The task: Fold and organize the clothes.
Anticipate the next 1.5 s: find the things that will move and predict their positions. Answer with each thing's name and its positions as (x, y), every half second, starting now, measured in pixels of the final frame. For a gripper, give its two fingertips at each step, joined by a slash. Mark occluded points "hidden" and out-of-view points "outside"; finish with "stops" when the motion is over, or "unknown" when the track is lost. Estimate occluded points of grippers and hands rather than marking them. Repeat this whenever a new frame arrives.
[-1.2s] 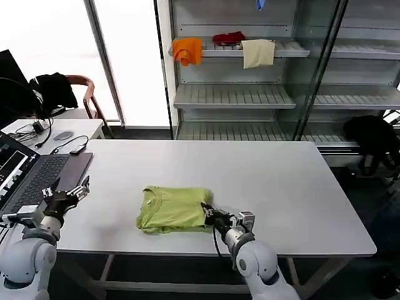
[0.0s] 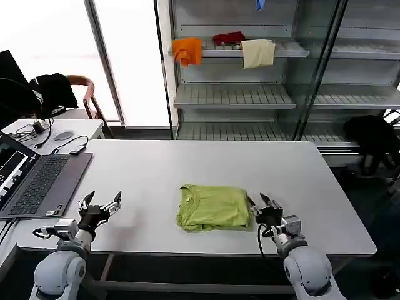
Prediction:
robot's left gripper: (95, 191)/(117, 191) (109, 184)/(130, 184) (113, 182)/(134, 181) (113, 184)/(134, 184)
robot's right gripper: (241, 198)/(261, 192) (279, 191)/(301, 184) (293, 187)/(315, 180) (293, 186)/(316, 179)

